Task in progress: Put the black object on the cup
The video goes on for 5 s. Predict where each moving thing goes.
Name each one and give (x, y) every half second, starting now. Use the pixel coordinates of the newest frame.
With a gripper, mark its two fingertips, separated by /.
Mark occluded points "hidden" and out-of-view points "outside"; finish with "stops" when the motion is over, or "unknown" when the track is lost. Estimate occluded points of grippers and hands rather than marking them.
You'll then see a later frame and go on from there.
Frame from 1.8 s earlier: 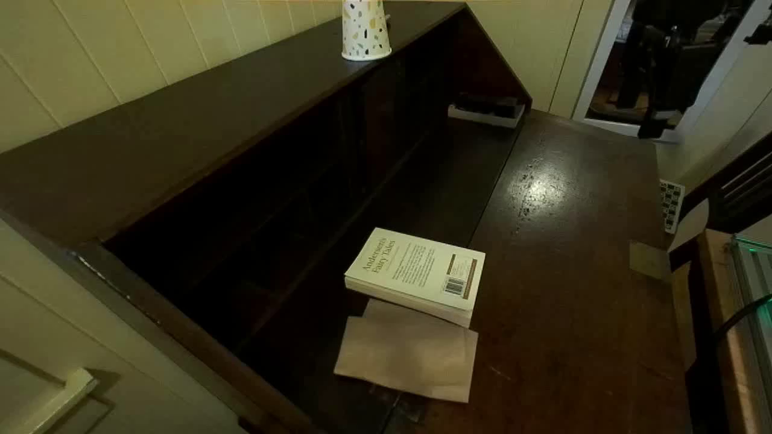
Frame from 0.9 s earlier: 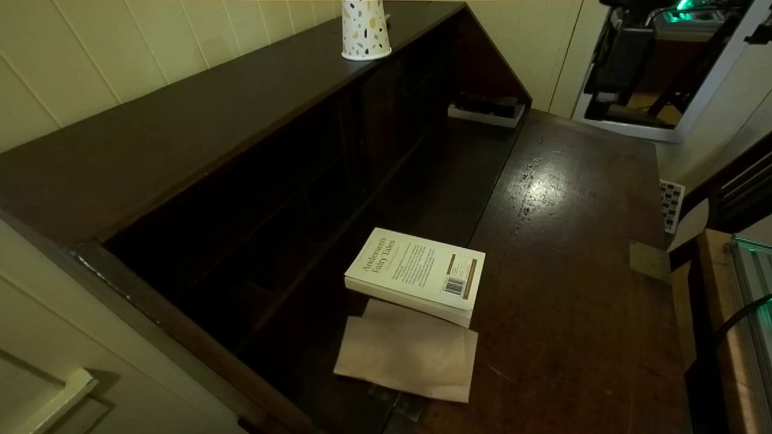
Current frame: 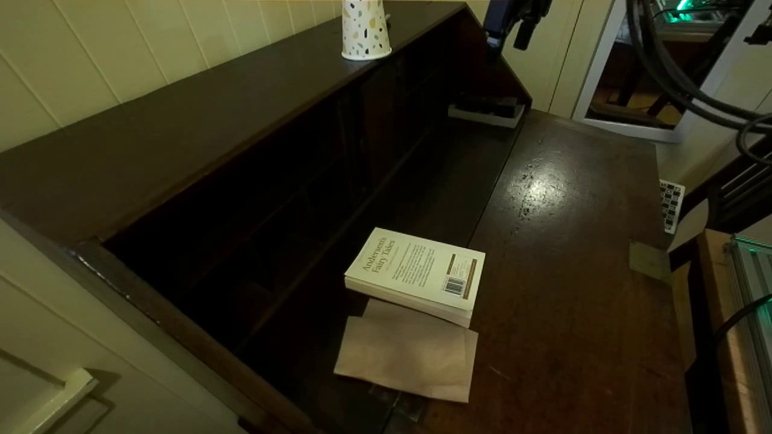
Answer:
black robot gripper: (491, 60)/(520, 48) (476, 35)/(511, 39) (473, 29)/(511, 35) (453, 15)/(494, 16) (442, 7)/(484, 5) outside outside outside (392, 9)/(428, 6) (386, 9)/(420, 7) (373, 9)/(402, 11)

